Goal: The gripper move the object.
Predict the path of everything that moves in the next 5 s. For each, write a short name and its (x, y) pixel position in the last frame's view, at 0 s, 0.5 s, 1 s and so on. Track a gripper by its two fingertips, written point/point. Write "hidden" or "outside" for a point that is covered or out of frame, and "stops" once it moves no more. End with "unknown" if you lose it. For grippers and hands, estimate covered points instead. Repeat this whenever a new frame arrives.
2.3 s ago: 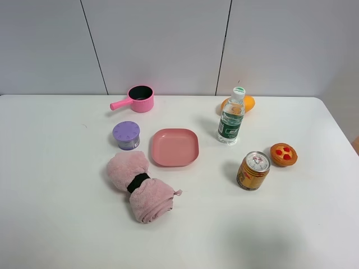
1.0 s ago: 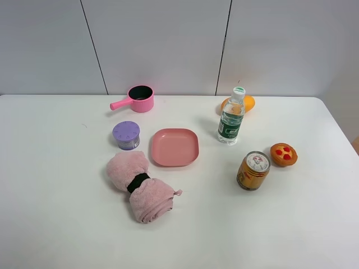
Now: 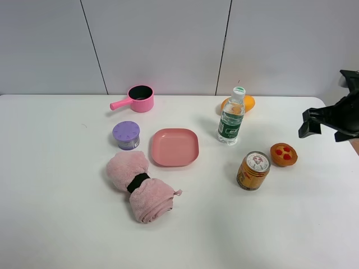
toy tart with red berries: (284, 155) (284, 155) (284, 155) (284, 155) (291, 141) (268, 97) (231, 61) (185, 104) (176, 128) (176, 141) (175, 144)
black robot gripper: (301, 137)/(337, 141) (280, 146)/(312, 147) (272, 153)/(302, 155) (273, 157)/(298, 157) (281, 145)/(304, 144) (257, 101)/(282, 100) (220, 66)/(246, 63) (177, 113)/(197, 103) (169, 136)/(187, 125) (168, 149)/(187, 138) (165, 154)/(189, 140)

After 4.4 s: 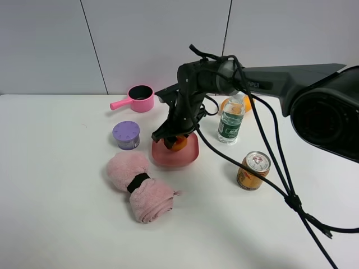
black robot gripper: (169, 148)/(186, 137) (165, 153)/(188, 140) (166, 139)/(195, 122) (177, 66)/(215, 47) outside outside outside outside outside outside outside

